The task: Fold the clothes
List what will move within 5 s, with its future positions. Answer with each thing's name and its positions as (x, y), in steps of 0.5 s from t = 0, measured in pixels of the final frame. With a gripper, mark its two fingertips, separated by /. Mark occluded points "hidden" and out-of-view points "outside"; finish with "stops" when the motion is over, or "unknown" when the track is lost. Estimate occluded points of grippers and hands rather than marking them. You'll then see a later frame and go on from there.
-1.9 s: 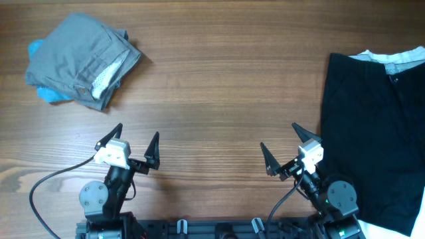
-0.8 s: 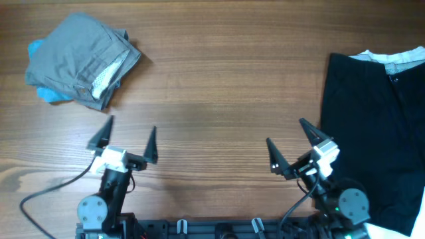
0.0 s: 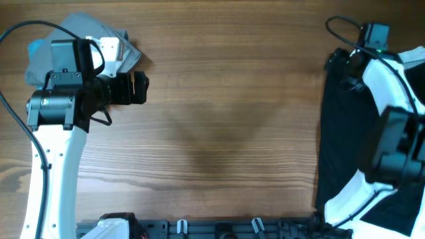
black shorts: (376, 138) (376, 138) (343, 116) (216, 119) (218, 117) (219, 116) (219, 116) (219, 116) (221, 116) (233, 108) (236, 106)
robot's left gripper: (111, 79)/(147, 82) (112, 79)/(148, 82) (85, 69)/(128, 70) (146, 52)/(181, 62) (160, 69)/(191, 79) (161, 55)/(192, 65) (137, 46)/(171, 49) (137, 48)/(170, 51) (137, 46)/(170, 48) (137, 46)/(170, 49) (159, 24)/(184, 29)
robot's right gripper: (330, 65)/(350, 78) (334, 79)/(335, 79) (268, 39)/(268, 39) (265, 55)/(296, 58) (300, 75)/(300, 76) (301, 36)/(306, 40) (264, 107)/(269, 109) (279, 119)/(281, 120) (262, 119)/(281, 124) (276, 101)/(296, 104) (278, 88)/(303, 92)

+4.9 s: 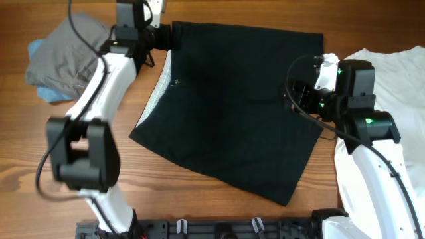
black shorts: (236, 106) (236, 106) (236, 106) (236, 106) (236, 106) (236, 106) (231, 110) (220, 120) stops
robot's left gripper: (152, 28)/(180, 33) (171, 31)/(185, 34) (159, 18)/(172, 16) (157, 85)/(177, 76) (124, 147)/(143, 133) (129, 139)/(141, 130) (122, 146)/(137, 132) (135, 158)/(135, 158) (102, 95)/(121, 83) (133, 43)/(156, 37) (135, 38)/(156, 33)
robot's right gripper: (279, 87)/(305, 90) (272, 95)/(295, 101) (278, 93)/(303, 100) (278, 114)/(302, 122) (283, 123)/(311, 137) (283, 114)/(310, 128) (282, 109)/(310, 122) (283, 109)/(311, 122) (286, 43)/(313, 49) (281, 39)/(300, 45) (300, 32)/(303, 33)

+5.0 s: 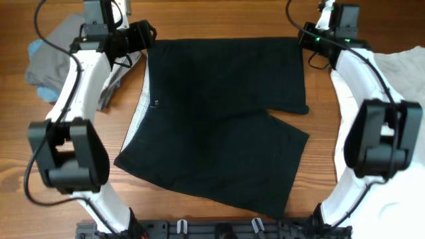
black shorts: (218, 122) (218, 123) (218, 123) (218, 123) (220, 110) (221, 100) (216, 113) (212, 101) (208, 106) (209, 98) (211, 92)
robot's left gripper: (135, 38)/(156, 33) (146, 42)/(163, 38) (159, 45)/(159, 45) (156, 37)/(157, 37) (154, 28)/(154, 28) (147, 21)/(147, 21) (132, 52)/(132, 52) (136, 1)/(137, 1) (140, 26)/(140, 26) (120, 23)/(120, 23) (141, 9)/(141, 9)
robot's right gripper: (300, 32)/(303, 33) (303, 28)/(307, 29) (296, 28)/(314, 32) (287, 40)/(299, 43) (309, 33)/(309, 33) (316, 31)/(317, 31) (306, 102)/(306, 102) (319, 37)/(320, 37) (308, 69)/(308, 69) (320, 65)/(320, 65) (308, 22)/(308, 22)

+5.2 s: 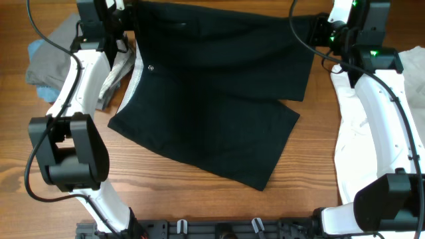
black shorts: (212, 90) (208, 108) (209, 114) (208, 101) (206, 104) (203, 113) (196, 124) (190, 129) (184, 133) (179, 137) (176, 141)
robot's left gripper: (138, 2)/(138, 2) (142, 28)/(142, 28) (121, 61)/(121, 61) (125, 18)/(126, 18) (125, 38)/(125, 38) (120, 54)/(121, 54) (108, 80)/(108, 80) (104, 97)/(105, 97) (97, 86)/(97, 86) (93, 92)/(93, 91) (57, 104)/(79, 98)
robot's right gripper: (312, 19)/(312, 19) (307, 67)/(307, 67) (290, 85)/(290, 85) (313, 36)/(314, 36) (304, 66)/(304, 66) (295, 81)/(295, 81) (273, 121)/(273, 121) (263, 143)/(264, 143) (246, 140)/(246, 140) (228, 165)/(229, 165) (235, 168)/(249, 164)

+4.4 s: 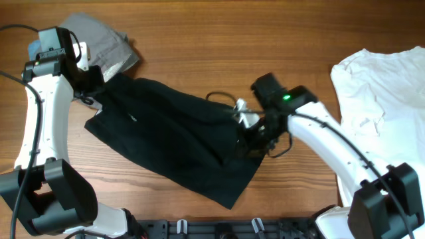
black shorts: (179, 137) (177, 140) (174, 143) (186, 135) (221, 110) (223, 111) (223, 112) (224, 114) (224, 114) (222, 111) (222, 111)
robot's left gripper: (94, 88)/(94, 88) (64, 101)/(81, 97) (93, 89)/(106, 85) (113, 84)/(128, 82) (112, 84)/(129, 82) (126, 92)/(145, 90) (146, 98)/(151, 98) (142, 77)/(145, 76) (146, 86)/(155, 84) (148, 58)/(149, 58) (131, 95)/(151, 89)
robot's right gripper: (231, 158)/(231, 158) (235, 174)/(248, 170) (251, 126)/(278, 128) (256, 137)/(257, 137) (295, 66)/(319, 74) (291, 149)/(293, 150) (293, 144)/(295, 144) (293, 148)/(298, 150) (290, 143)/(300, 147) (290, 144)/(301, 148) (283, 114)/(297, 119)

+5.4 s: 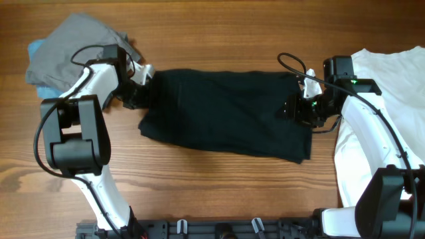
black shorts: (226, 113) (199, 112) (195, 116) (198, 118) (199, 114) (201, 108) (201, 105) (199, 108) (195, 114) (193, 114) (197, 112)
robot's left gripper: (160, 105)/(160, 105) (139, 67)/(139, 67) (207, 102)/(219, 107) (160, 69)/(161, 68) (166, 101)/(169, 101) (184, 91)/(184, 91) (156, 84)/(166, 81) (170, 130)/(189, 111) (163, 148)/(180, 124) (151, 147)/(172, 127) (170, 132)/(181, 119)
robot's right gripper: (276, 114)/(288, 118) (276, 113)/(288, 117) (276, 113)/(288, 117) (221, 107)/(231, 102) (224, 123)/(224, 123) (230, 115)/(231, 115) (228, 104)/(229, 105) (226, 108)/(226, 108) stops

